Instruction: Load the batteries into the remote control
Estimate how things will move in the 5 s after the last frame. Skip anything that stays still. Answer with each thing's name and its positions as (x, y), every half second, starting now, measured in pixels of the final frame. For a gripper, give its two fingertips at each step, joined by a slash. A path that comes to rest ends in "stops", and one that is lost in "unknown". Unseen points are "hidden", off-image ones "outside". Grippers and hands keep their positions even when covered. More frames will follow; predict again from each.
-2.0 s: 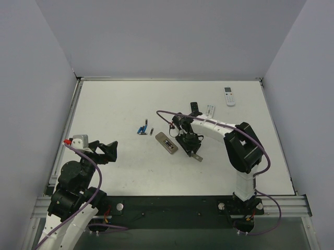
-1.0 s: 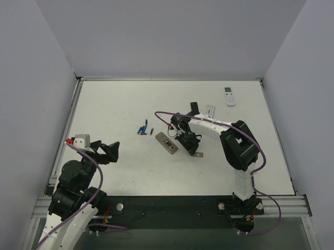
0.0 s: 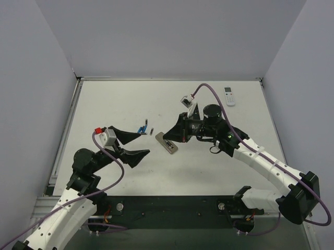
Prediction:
beige battery cover: hidden (155, 144) (153, 146) (152, 148) (153, 151) (154, 155) (155, 155) (160, 154) (164, 153) (173, 151) (189, 149)
robot's left gripper: (140, 134)/(149, 150) (153, 134)/(157, 153) (156, 141)/(157, 151) (155, 146)/(156, 153) (155, 150)/(155, 157) (156, 153)/(156, 160) (156, 153)/(157, 160) (156, 153)/(157, 160) (156, 153)/(156, 160) (153, 132)/(162, 145) (159, 126)/(172, 130)
robot's right gripper: (163, 137)/(163, 137) (156, 142)/(156, 142) (153, 145)/(153, 145) (155, 150)/(156, 146) (168, 160)/(169, 144) (157, 157)/(156, 145) (154, 159)/(153, 150) (153, 160)/(152, 153) (153, 157)/(152, 154) (177, 151)/(178, 148) (189, 149)/(191, 147)

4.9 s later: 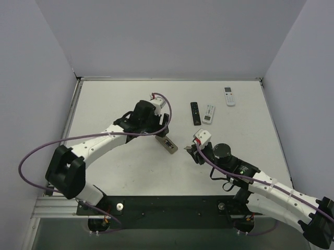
beige remote control: (166, 143) (166, 143) (166, 144) (163, 152) (159, 160) (158, 162) (159, 161) (160, 161) stops
beige battery cover: (188, 148) (192, 149) (192, 150) (185, 153) (178, 157) (171, 158) (167, 158) (164, 158) stops
robot's left gripper: (155, 126)/(169, 131) (165, 126)/(176, 130) (167, 134)/(176, 137) (161, 148)/(171, 151) (154, 154)/(165, 156) (142, 153)/(152, 151) (143, 163)/(149, 162) (147, 160)/(152, 159) stops
robot's right gripper: (187, 149)/(189, 147) (192, 150)/(194, 148) (192, 151)/(194, 149) (189, 156)/(190, 153) (179, 158)/(180, 156) (165, 158)/(166, 155) (161, 158)/(161, 156) stops

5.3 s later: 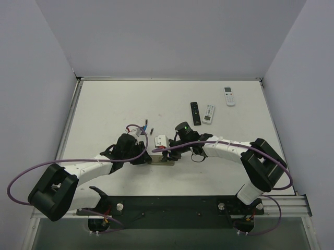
robot's right gripper: (162, 159)/(161, 156) (164, 161)/(164, 158) (166, 164)/(165, 158) (168, 162)/(168, 155) (168, 162)/(169, 156) (168, 162)/(169, 158) (169, 161)/(169, 159) (169, 161)/(169, 160) (168, 158)/(168, 158) (167, 159)/(167, 159) (168, 164)/(168, 164)

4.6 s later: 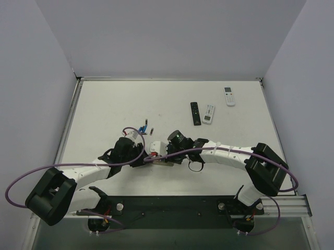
robot's right gripper: (167, 160)/(167, 160) (169, 164)/(169, 162) (164, 148)/(174, 142) (164, 152)/(172, 151) (164, 154)/(171, 154) (165, 156)/(170, 155) (166, 156)/(168, 156) (167, 156)/(169, 155) (164, 158)/(166, 156) (165, 161)/(166, 159) (164, 161)/(166, 159)

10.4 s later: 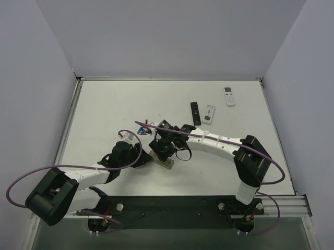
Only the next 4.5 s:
beige remote control: (162, 160) (162, 160) (161, 160) (161, 160) (161, 160) hidden hidden (188, 146) (219, 144) (220, 145)
beige battery cover: (165, 161) (165, 161) (165, 161) (165, 162) (164, 162) hidden hidden (190, 149) (219, 148) (220, 149)
robot's left gripper: (147, 159)/(153, 157) (146, 159)/(152, 157) (146, 159)/(152, 157) (146, 159)/(152, 157) (132, 148)/(138, 146) (83, 143)/(92, 139) (81, 146)/(93, 142) stops
robot's right gripper: (160, 159)/(165, 153) (169, 159)/(175, 157) (167, 164)/(172, 161) (167, 165)/(172, 163) (161, 163)/(169, 154) (155, 165)/(161, 155) (158, 163)/(161, 157) (183, 147)/(187, 143) (217, 144)/(223, 144) (215, 145)/(225, 146)

